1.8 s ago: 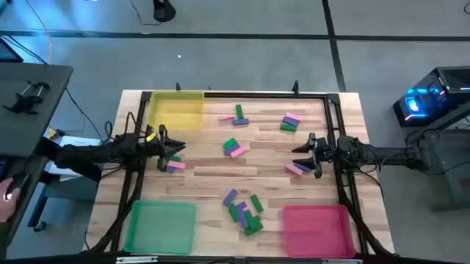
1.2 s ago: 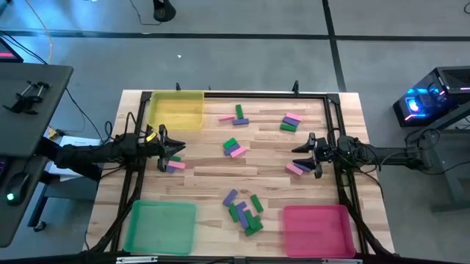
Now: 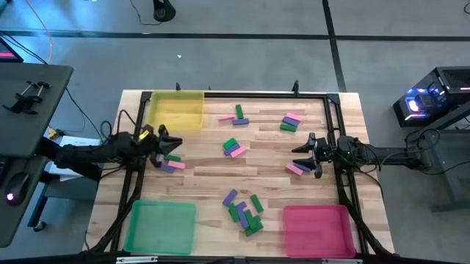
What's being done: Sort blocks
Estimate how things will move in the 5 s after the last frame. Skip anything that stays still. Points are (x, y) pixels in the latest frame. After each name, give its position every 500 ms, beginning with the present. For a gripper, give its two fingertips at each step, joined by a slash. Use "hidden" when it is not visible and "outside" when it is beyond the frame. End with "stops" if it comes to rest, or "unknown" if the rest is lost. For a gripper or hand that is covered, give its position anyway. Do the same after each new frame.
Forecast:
green block: (230, 143) (230, 143) (230, 143) (230, 143) (230, 143) (230, 143) (226, 147) (221, 151) (217, 155) stops
robot's left gripper: (182, 140)/(182, 142) (186, 145)/(186, 146) (203, 147)/(203, 147) (218, 143)/(218, 143) (221, 136)/(225, 142) (224, 136)/(230, 142) (218, 143)/(223, 149) (208, 150)/(213, 157) (210, 152)/(215, 159) stops

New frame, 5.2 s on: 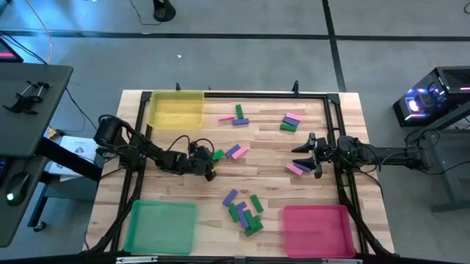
green block: (217, 155) (209, 135) hidden hidden hidden hidden (186, 116) stops
robot's left gripper: (214, 155)/(216, 158) (208, 137)/(211, 141) (181, 111)/(185, 114) (178, 114)/(182, 116) (179, 109)/(186, 114) (183, 103)/(189, 109) (201, 140)/(202, 150) (184, 164)/(184, 174) (185, 161)/(184, 170) (183, 163)/(182, 172) (190, 165)/(189, 167)

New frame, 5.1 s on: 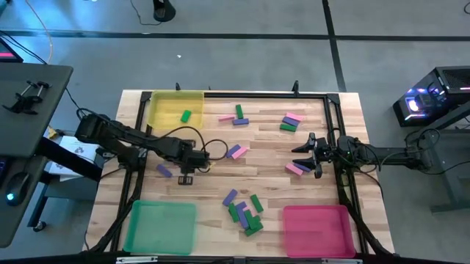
robot's left gripper: (194, 164)/(194, 166) (209, 190)/(208, 194) (183, 227)/(184, 230) (174, 219)/(175, 227) (185, 216)/(188, 227) (223, 173)/(229, 183) (229, 179)/(234, 188) (225, 186)/(231, 195) (229, 186)/(235, 194) (228, 187)/(234, 195) (226, 193)/(227, 194)

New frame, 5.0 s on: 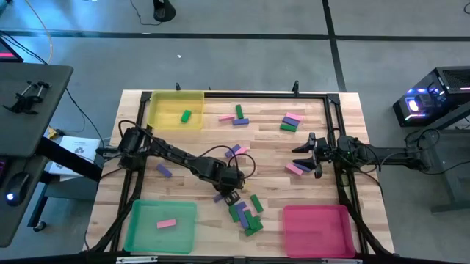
blue block: (221, 196) (227, 186) hidden hidden (293, 224) (294, 222) stops
robot's left gripper: (226, 193)/(227, 194) (253, 181)/(253, 183) (297, 199)/(297, 201) (303, 218)/(302, 220) (302, 229)/(301, 231) (306, 222)/(300, 229) (306, 212)/(298, 221) (270, 185)/(266, 196) (224, 164)/(226, 175) stops
robot's right gripper: (292, 160)/(291, 152) (292, 160)/(291, 152) (292, 160)/(291, 152) (291, 160)/(291, 152) (291, 160)/(291, 152) (291, 161)/(290, 152) (291, 160)/(290, 152) (291, 158)/(290, 151) (291, 157)/(289, 150) (289, 164)/(292, 156) (309, 167)/(312, 159)

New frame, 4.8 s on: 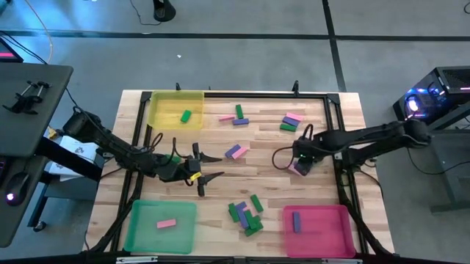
green block: hidden hidden (317, 161) (320, 164) (302, 161) (278, 158) (259, 160) (251, 166) (250, 167) hidden hidden
robot's left gripper: (222, 161)/(224, 172) (222, 161)/(224, 172) (222, 161)/(224, 172) (222, 161)/(224, 172) (222, 161)/(224, 172) (227, 158)/(229, 169) (247, 160)/(248, 171) (254, 160)/(255, 173) (254, 168)/(254, 173) (228, 146)/(230, 149) (183, 108)/(186, 110)
robot's right gripper: (303, 163)/(308, 156) (316, 169)/(317, 160) (315, 167)/(313, 158) (318, 165)/(317, 162) (308, 155)/(308, 152) (267, 148)/(268, 145) (259, 166)/(260, 162) (251, 169)/(252, 165) (252, 170)/(252, 166) (252, 165)/(254, 156) (252, 170)/(253, 161)

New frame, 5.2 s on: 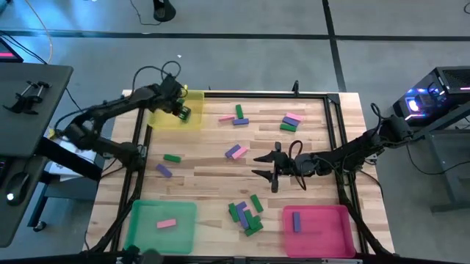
robot's left gripper: (176, 108)/(179, 110) (171, 112)/(176, 114) (174, 103)/(181, 107) (204, 112)/(208, 118) (223, 148)/(224, 157) (220, 153)/(221, 163) stops
robot's right gripper: (252, 171)/(253, 161) (252, 172)/(253, 162) (257, 166)/(260, 158) (280, 143)/(285, 137) (292, 125)/(299, 123) (290, 124)/(297, 120) (294, 119)/(299, 114) (299, 119)/(302, 115) (298, 121)/(299, 120) (299, 125)/(302, 122) (300, 131)/(305, 124)

